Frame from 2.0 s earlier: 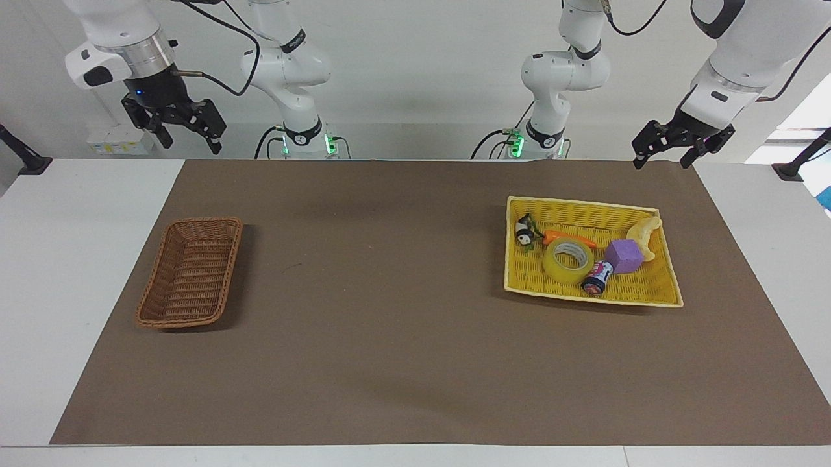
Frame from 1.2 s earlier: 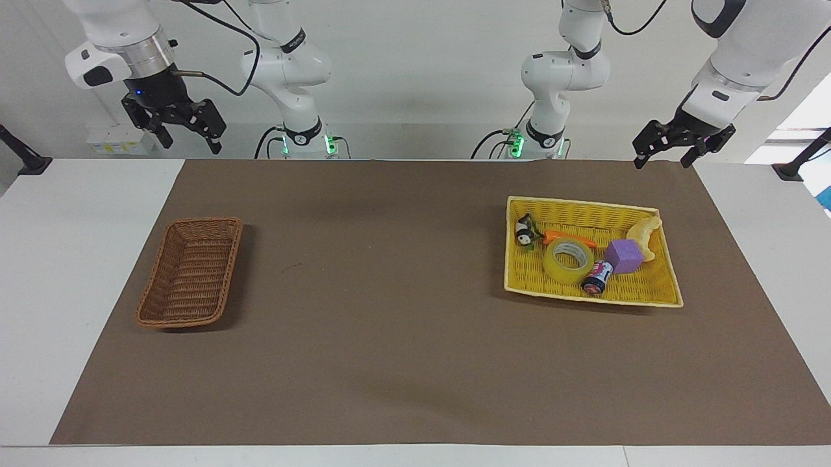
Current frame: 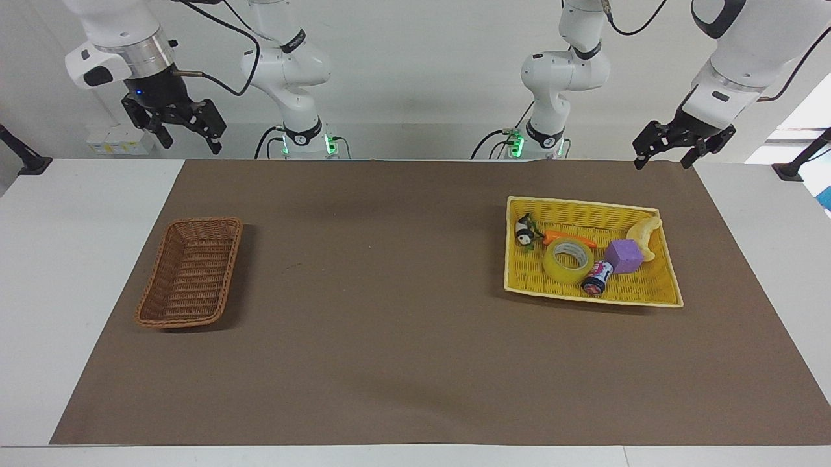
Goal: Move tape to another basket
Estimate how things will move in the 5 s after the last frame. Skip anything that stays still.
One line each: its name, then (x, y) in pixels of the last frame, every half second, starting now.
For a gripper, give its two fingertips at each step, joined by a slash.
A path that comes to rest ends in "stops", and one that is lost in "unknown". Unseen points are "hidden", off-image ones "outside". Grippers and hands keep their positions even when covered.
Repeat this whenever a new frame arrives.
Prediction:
yellow tape roll: (567, 261) (567, 261) (567, 261) (567, 261) (567, 261) (567, 261) (565, 255) (561, 244) (567, 239) (533, 227) (464, 209)
purple cube: (623, 256) (623, 256) (623, 256) (623, 256) (623, 256) (619, 254) (607, 250) (599, 245) stops
robot's left gripper: (641, 166)/(684, 164) (634, 178)/(675, 173) (616, 208)/(651, 199) (599, 233)/(630, 221) (587, 248)/(615, 234) (571, 257)/(599, 244) (565, 248)/(576, 243) (572, 235)/(579, 231) (586, 232)/(594, 229) (544, 225)/(553, 224) (468, 203)/(478, 204)

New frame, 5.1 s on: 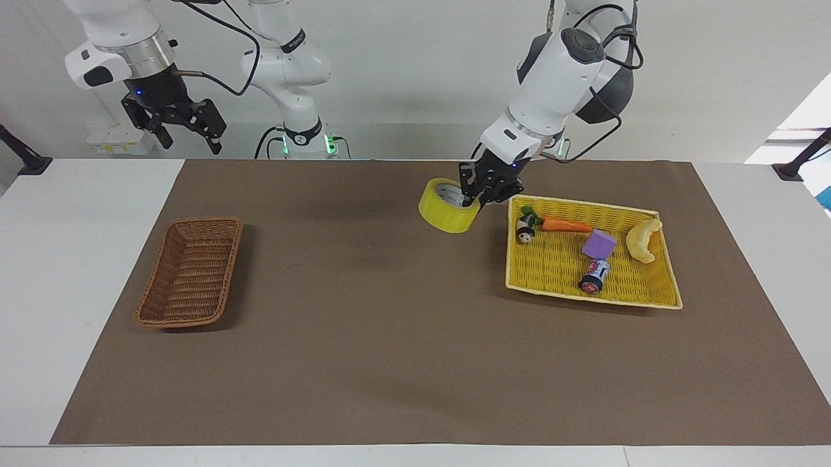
yellow tape roll: (448, 205) (422, 190) (415, 173) (403, 159) (390, 155) (382, 155) (331, 164) (263, 174) (200, 221) (186, 245) (188, 254)
robot's left gripper: (466, 208)/(475, 210) (440, 199)/(448, 205) (430, 183)/(437, 190) (419, 172)/(426, 179) (406, 165)/(413, 173) (398, 161)/(409, 174) (401, 141)/(433, 172) (465, 184)/(504, 204) (560, 204)/(602, 210) (607, 190)/(649, 189) (613, 188)/(654, 187)
robot's right gripper: (170, 145)/(216, 150) (245, 157)/(289, 147) (336, 164)/(374, 147) (366, 167)/(401, 148) (372, 162)/(398, 148) (373, 160)/(391, 150) (339, 165)/(356, 157) (252, 180)/(263, 173) (183, 228)/(191, 225) (174, 250)/(182, 246) (177, 259)/(183, 254)

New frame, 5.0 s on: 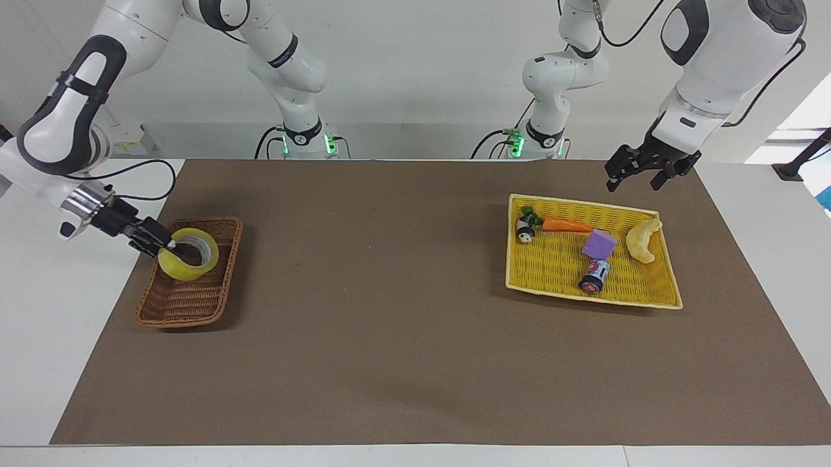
yellow tape roll: (188, 254) (199, 258) stops
robot's left gripper: (613, 188)/(654, 187) (622, 189)/(663, 186) (638, 189)/(677, 184) stops
robot's right gripper: (178, 260)/(184, 254) (175, 261)/(185, 251) (166, 262)/(178, 249) (122, 260)/(157, 247) (151, 229)/(195, 225) (199, 197)/(241, 201) (176, 154)/(216, 159) (171, 144)/(211, 151) (176, 135)/(219, 142) stops

